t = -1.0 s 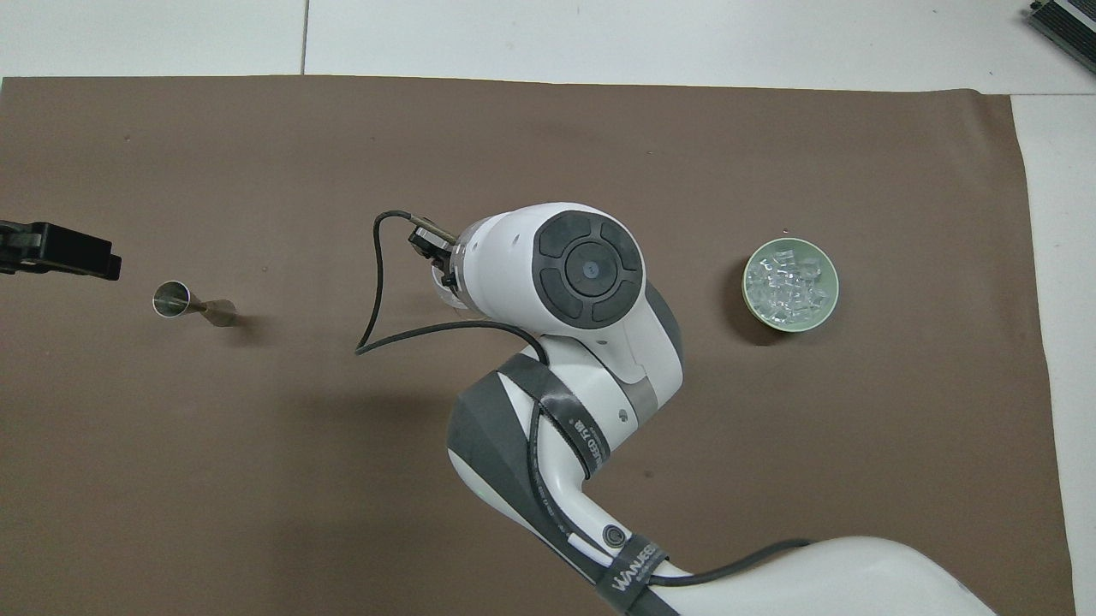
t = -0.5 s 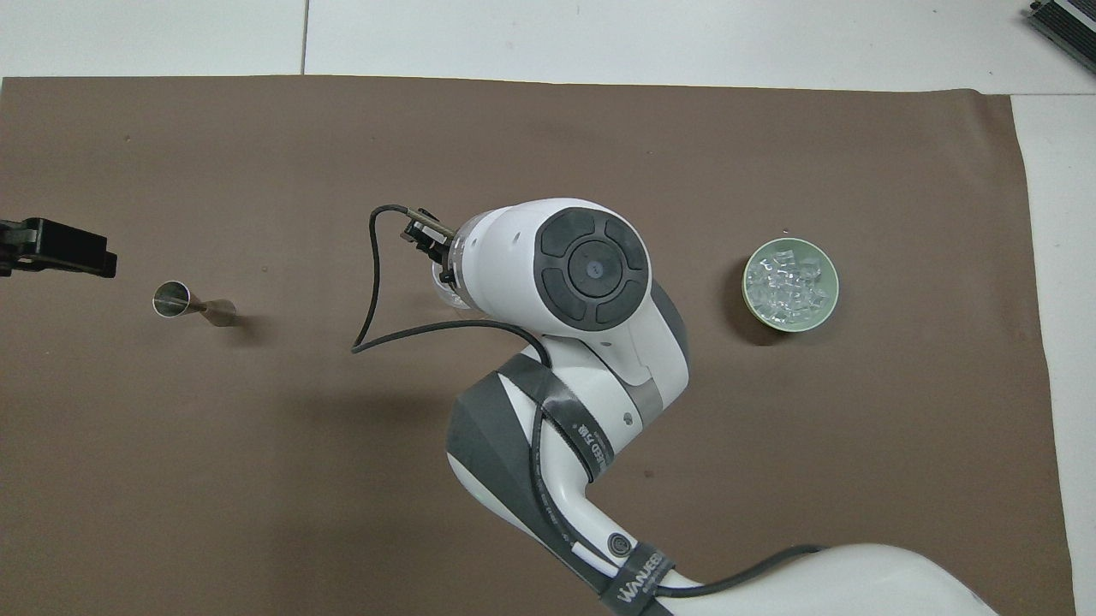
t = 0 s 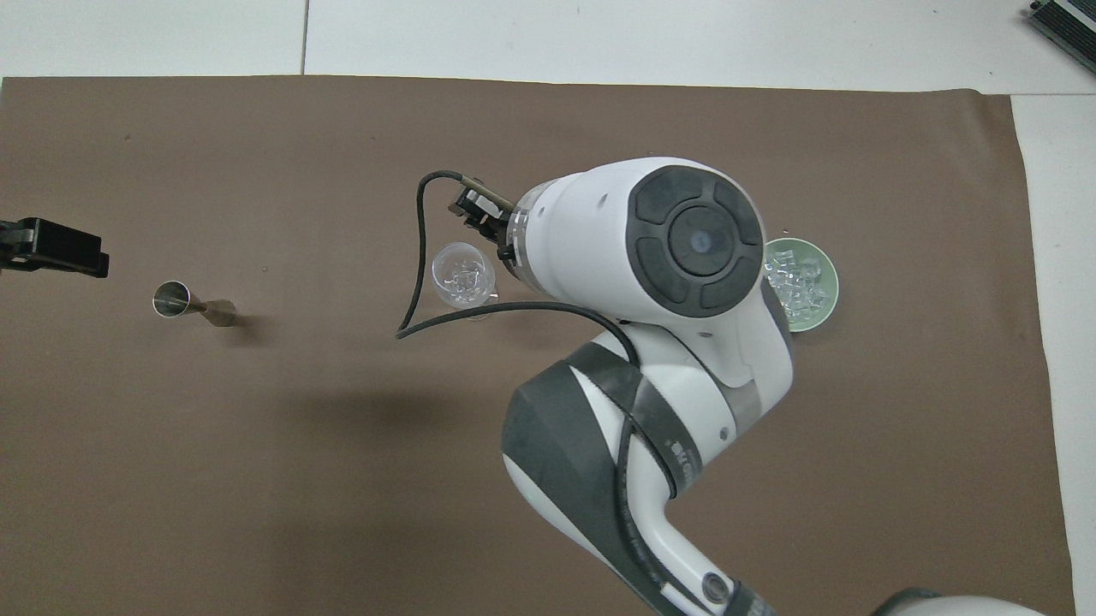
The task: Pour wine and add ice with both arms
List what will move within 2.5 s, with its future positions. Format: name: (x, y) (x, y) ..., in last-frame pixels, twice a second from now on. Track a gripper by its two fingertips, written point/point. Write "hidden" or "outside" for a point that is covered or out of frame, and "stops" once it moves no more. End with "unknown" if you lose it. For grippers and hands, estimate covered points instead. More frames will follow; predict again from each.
robot's right gripper: (536, 258)/(481, 218) (697, 283)/(623, 248) (833, 310)/(745, 289) (961, 316)/(871, 314) (987, 301)/(894, 302) (989, 295)/(897, 295)

